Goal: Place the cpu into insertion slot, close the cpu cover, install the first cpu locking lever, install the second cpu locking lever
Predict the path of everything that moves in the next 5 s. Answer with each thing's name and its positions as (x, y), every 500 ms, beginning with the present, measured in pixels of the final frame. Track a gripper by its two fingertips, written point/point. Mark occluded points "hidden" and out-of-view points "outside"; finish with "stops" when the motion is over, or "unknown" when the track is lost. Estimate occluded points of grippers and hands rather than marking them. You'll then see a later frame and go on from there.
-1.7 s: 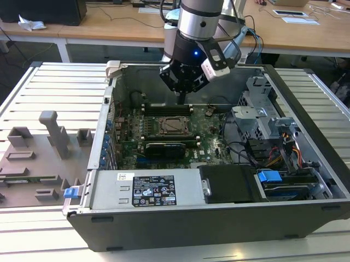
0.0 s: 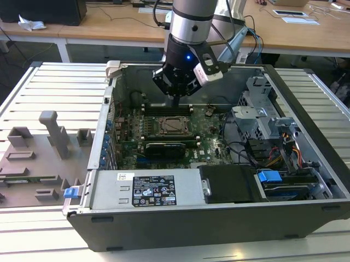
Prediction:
gripper: (175, 107)/(175, 107) (175, 108)/(174, 108) (174, 109)/(173, 109) (171, 109)/(171, 109) (168, 110)/(168, 110) (166, 111)/(166, 111) (166, 113)/(165, 113) (166, 114)/(166, 114) (166, 117)/(166, 117) (166, 119)/(166, 119) (169, 120)/(169, 120)

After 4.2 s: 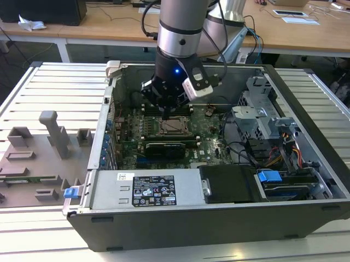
metal CPU locking lever: (173, 127) (173, 127) (173, 127) (173, 127) (173, 127) (173, 128) (173, 129) (172, 130) (171, 132) stops
gripper: (166, 118)/(166, 118) (166, 119)/(166, 119) (170, 120)/(170, 120) (170, 122)/(170, 122) (170, 123)/(169, 123) (170, 123)/(169, 123) (169, 125)/(169, 125) (166, 129)/(166, 129) (163, 132)/(163, 132) (161, 134)/(160, 134) (159, 134)/(159, 134)

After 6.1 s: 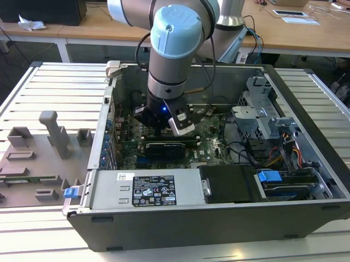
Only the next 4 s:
gripper: (158, 133)/(158, 133) (158, 133)/(158, 133) (157, 132)/(157, 132) (160, 128)/(159, 128) (173, 127)/(173, 127) (175, 125)/(175, 125) (176, 121)/(175, 121) (176, 113)/(176, 113) (177, 111)/(176, 111)

